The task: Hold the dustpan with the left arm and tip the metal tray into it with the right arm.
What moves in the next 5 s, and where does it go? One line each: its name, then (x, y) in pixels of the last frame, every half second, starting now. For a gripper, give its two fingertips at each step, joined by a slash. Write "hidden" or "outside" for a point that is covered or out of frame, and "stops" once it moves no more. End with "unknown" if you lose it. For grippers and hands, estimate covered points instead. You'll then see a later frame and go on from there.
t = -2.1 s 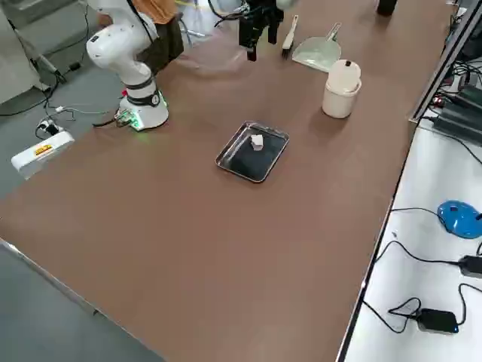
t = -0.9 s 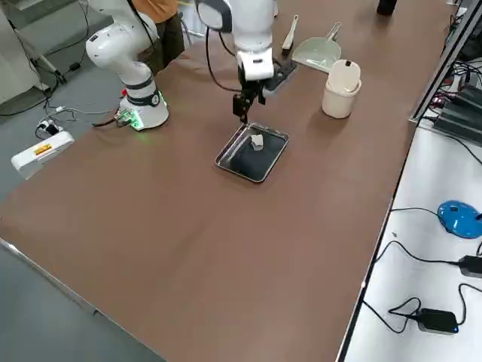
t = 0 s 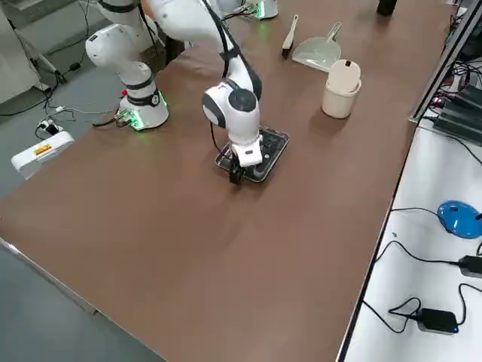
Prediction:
metal tray: (252, 152) (252, 152) (252, 152) (252, 151) (252, 151) (256, 134) (260, 117) (266, 94) (272, 67) (281, 44) (291, 33)
pale green dustpan: (319, 51) (319, 51) (319, 51) (319, 51) (319, 51) (320, 51) (321, 51) (319, 53) (314, 55) (309, 57) (304, 58)
crumpled white paper: (257, 142) (257, 142) (257, 142) (257, 141) (258, 140) hidden hidden hidden hidden (290, 40) (297, 33)
left gripper: (235, 183)/(247, 165) (235, 182)/(245, 167) (234, 182)/(244, 169) (235, 179)/(241, 171) (236, 176)/(238, 173) (243, 157)/(245, 154) (250, 139)/(252, 136) (257, 112)/(260, 109) (264, 81)/(267, 78) (271, 52)/(274, 49) (280, 34)/(283, 31)
right gripper: outside outside outside (327, 25)/(345, 29) (326, 30)/(342, 35) (330, 30)/(341, 34) (333, 30)/(340, 33) (331, 31)/(336, 34) (325, 33)/(331, 36) (320, 35)/(326, 39) (318, 37)/(324, 40)

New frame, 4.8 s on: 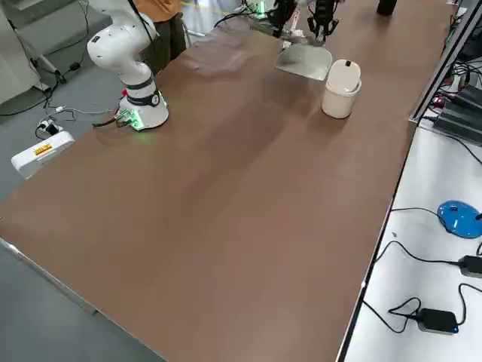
metal tray: (287, 32) (297, 34) (307, 35) (311, 27) (314, 21) (315, 21) (312, 26) (302, 35) (292, 44) (280, 71) (267, 110)
pale green dustpan: (305, 58) (304, 59) (302, 60) (301, 60) (301, 60) (301, 60) (303, 58) (306, 54) (309, 49) (321, 40) (340, 27)
crumpled white paper: (297, 33) hidden hidden hidden hidden hidden (303, 55) (305, 51) (308, 46) (320, 38) (339, 26)
left gripper: (276, 36)/(279, 33) (286, 31)/(289, 28) (296, 26)/(298, 23) (300, 14)/(303, 11) (304, 4)/(307, 2) outside outside outside (281, 53)/(284, 50) (269, 80)/(272, 77) (249, 125)/(252, 122)
right gripper: (318, 37)/(324, 40) (317, 37)/(323, 40) (316, 38)/(322, 41) (315, 38)/(321, 41) (315, 38)/(321, 41) (315, 38)/(321, 41) (317, 36)/(323, 39) (321, 33)/(326, 36) (325, 29)/(330, 32) outside outside

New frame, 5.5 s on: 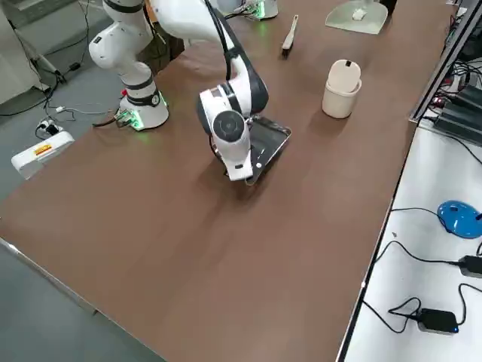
metal tray: (254, 148) (253, 156) (252, 158) (253, 155) stops
pale green dustpan: (359, 14) (367, 27) (377, 31) (389, 28) (396, 27) (390, 32) (383, 37) (378, 41) (376, 42) stops
crumpled white paper: (359, 14) (364, 26) (368, 32) (373, 35) (374, 39) (367, 46) (360, 54) (356, 59) hidden hidden hidden
left gripper: (230, 170)/(232, 167) (231, 180)/(233, 177) (232, 182)/(236, 176) (233, 180)/(240, 168) (235, 168)/(246, 152) (244, 118)/(257, 103) (253, 68)/(267, 53) (258, 40)/(274, 24) (258, 43)/(274, 27) (258, 47)/(275, 30) (258, 49)/(275, 32)

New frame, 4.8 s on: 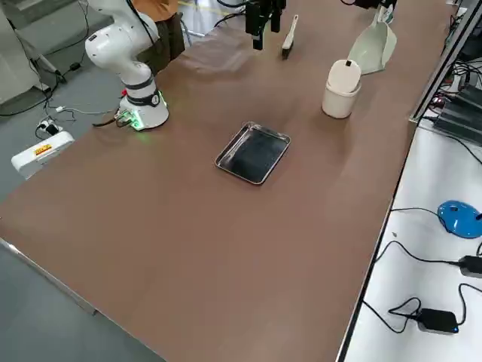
pale green dustpan: (374, 45) (375, 42) (377, 35) (379, 24) (361, 31) (342, 41) (337, 46) (332, 50) (328, 53) stops
left gripper: (258, 49)/(276, 32) (258, 49)/(275, 32) (257, 51)/(274, 34) (256, 54)/(273, 36) (257, 56)/(273, 38) (258, 57)/(274, 40) (259, 58)/(275, 40) (260, 58)/(276, 40) (259, 59)/(275, 41) (257, 60)/(274, 42) (256, 61)/(273, 43)
right gripper: (378, 14)/(386, 17) (379, 9)/(387, 12) (380, 6)/(387, 9) outside outside (352, 17)/(359, 19) (347, 23)/(353, 25) (341, 29)/(347, 32) (337, 32)/(345, 35) (336, 29)/(351, 33) (339, 23)/(358, 28)

